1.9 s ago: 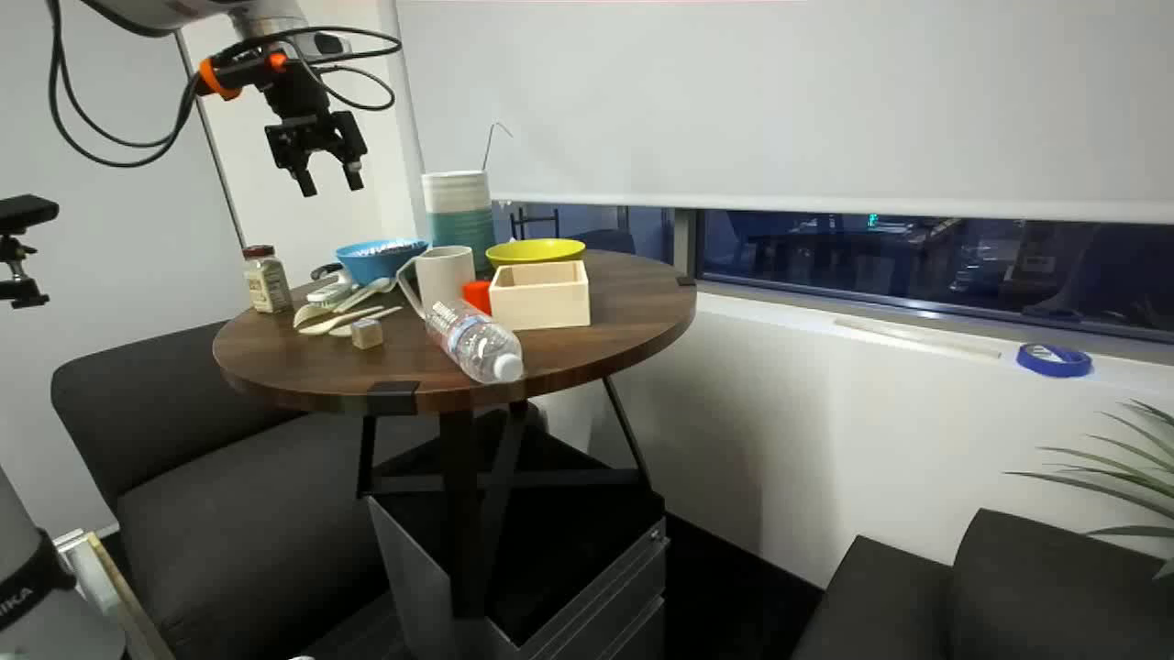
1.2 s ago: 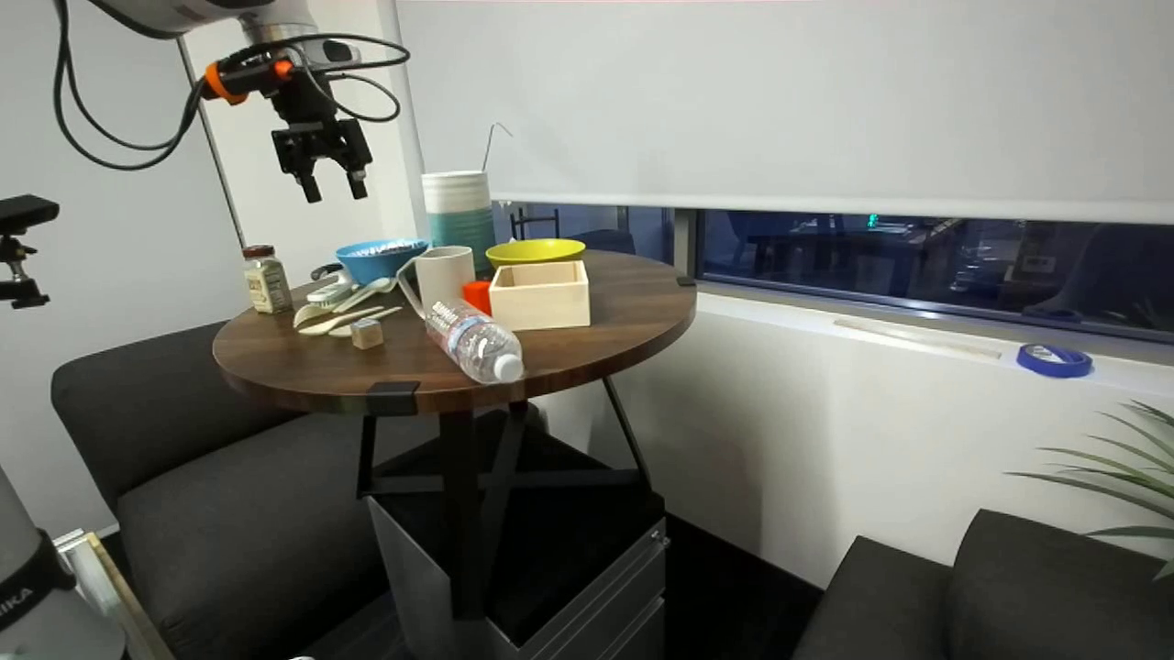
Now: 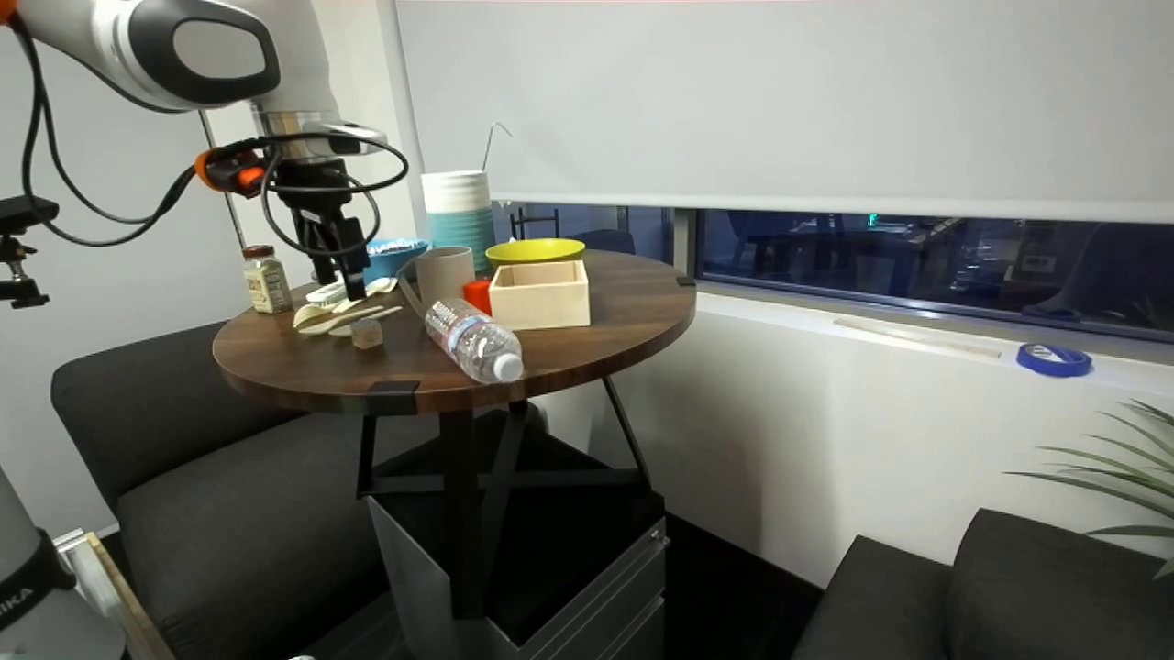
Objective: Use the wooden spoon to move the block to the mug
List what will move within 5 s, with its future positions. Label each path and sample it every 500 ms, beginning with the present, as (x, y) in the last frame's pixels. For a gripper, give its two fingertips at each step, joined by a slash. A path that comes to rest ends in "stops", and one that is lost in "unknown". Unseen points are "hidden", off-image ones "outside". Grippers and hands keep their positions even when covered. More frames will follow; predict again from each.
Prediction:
small wooden block: (367, 334) (367, 334) (367, 334) (367, 329) (365, 307) (353, 298) (348, 309) (347, 319) stops
gripper: (358, 299)/(331, 285) (370, 317)/(350, 302) (379, 332)/(362, 320) (379, 340)/(371, 335) (381, 315)/(371, 312) (365, 301)/(351, 300) (362, 312)/(346, 312) (361, 322)/(344, 322) (362, 324)/(343, 324) (373, 311)/(329, 311) (378, 301)/(331, 303)

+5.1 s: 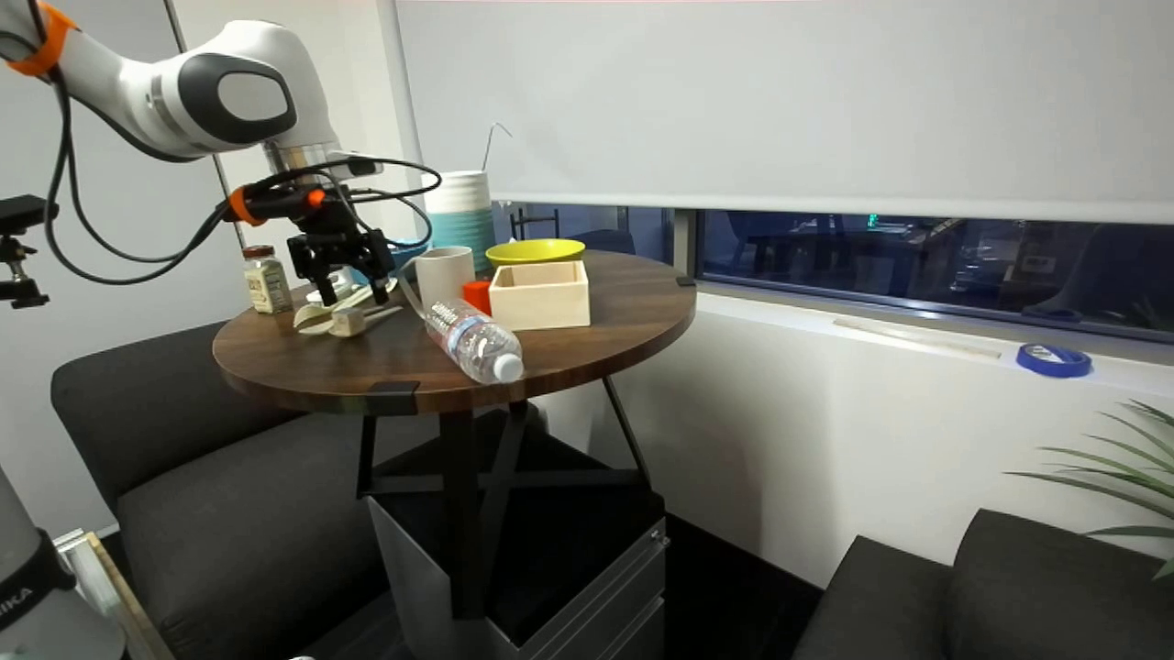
small wooden block: (349, 321) (349, 321) (349, 321) (349, 321) (349, 321) (349, 321) (349, 321) (346, 314) (341, 295) (337, 268) (336, 259)
wooden spoon: (361, 323) (361, 323) (361, 323) (361, 323) (361, 323) (361, 323) (361, 323) (360, 317) (356, 299) (351, 273) (350, 265)
gripper: (381, 302)/(334, 304) (386, 311)/(353, 312) (383, 314)/(365, 315) (391, 313)/(359, 313) (386, 318)/(367, 318) (382, 318)/(372, 319) (380, 319)/(374, 319) (379, 318)/(373, 318) (371, 293)/(364, 293) (368, 265)/(362, 266) (369, 263)/(362, 264)

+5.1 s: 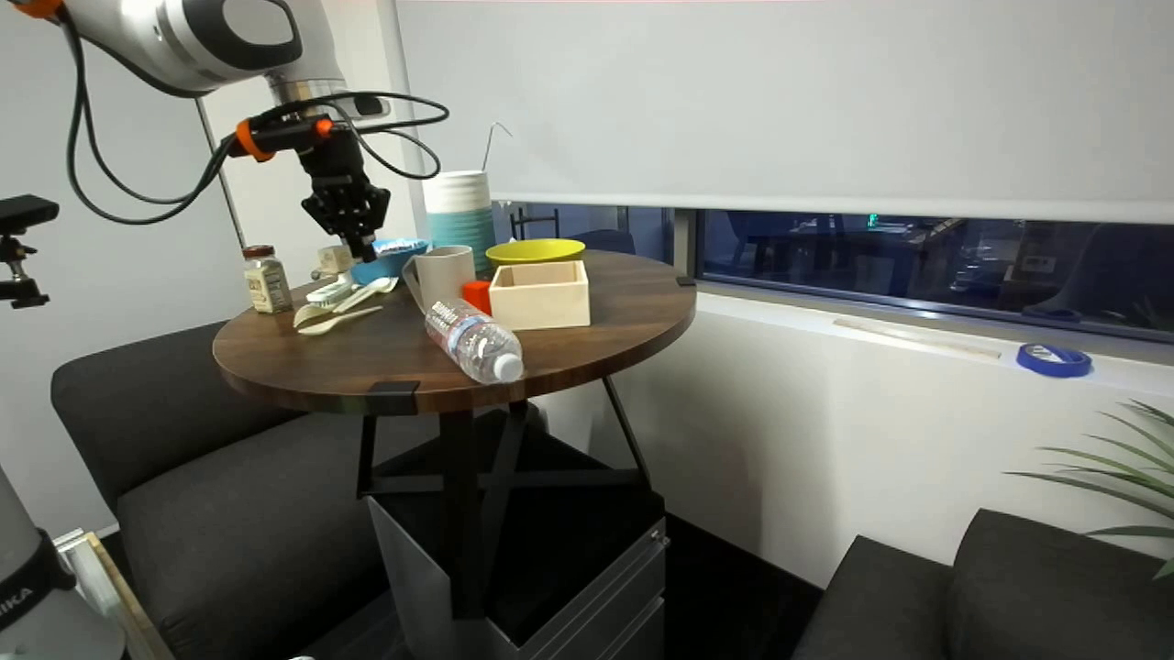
small wooden block: (336, 259) (351, 229) (385, 211) (417, 208) (424, 214) (430, 226) (439, 228) hidden hidden hidden hidden
wooden spoon: (350, 264) (366, 233) (397, 215) (428, 209) (435, 214) (439, 222) (446, 221) (446, 220) (430, 208) (388, 204) (349, 224)
gripper: (370, 261)/(363, 262) (384, 231)/(377, 231) (418, 210)/(411, 211) (443, 204)/(436, 205) (445, 206)/(438, 207) (450, 213)/(443, 214) (457, 209)/(450, 210) (458, 208)/(451, 208) (450, 196)/(443, 196) (397, 190)/(389, 190) (356, 216)/(348, 216)

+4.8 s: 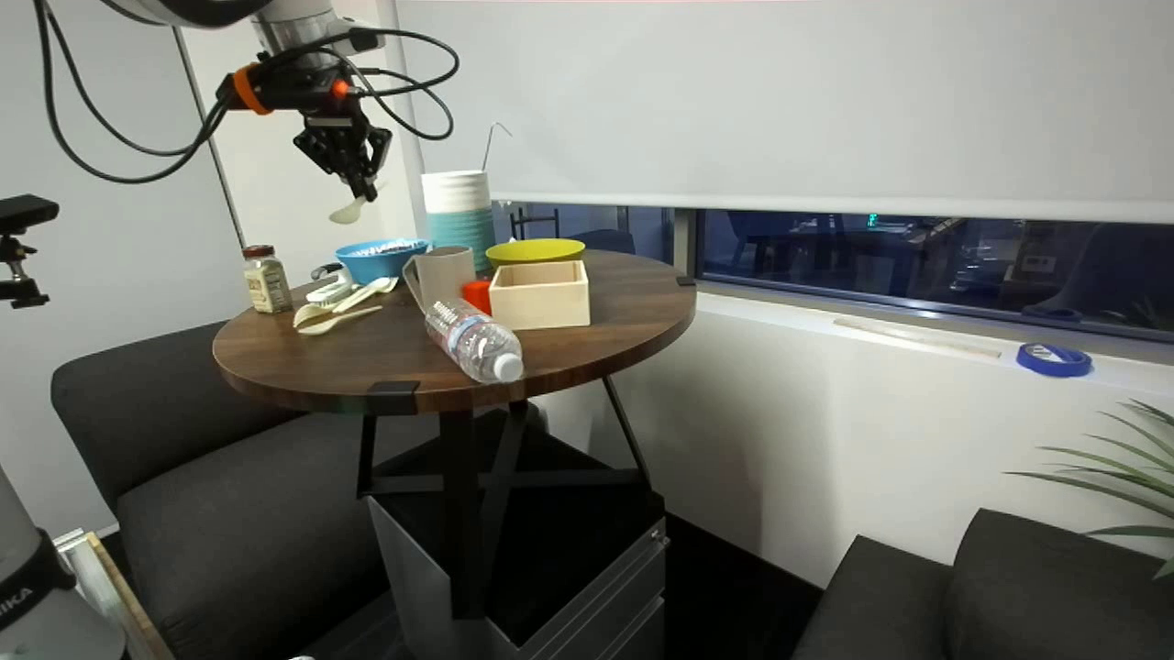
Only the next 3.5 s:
wooden spoon: (356, 205) (339, 251) (340, 279) (348, 299) (356, 316) stops
gripper: (371, 201)/(363, 201) (350, 245)/(343, 245) (358, 284)/(350, 283) (372, 299)/(365, 300) (372, 313)/(366, 313) (377, 318)/(369, 318) (389, 294)/(358, 295) (364, 230)/(315, 237)

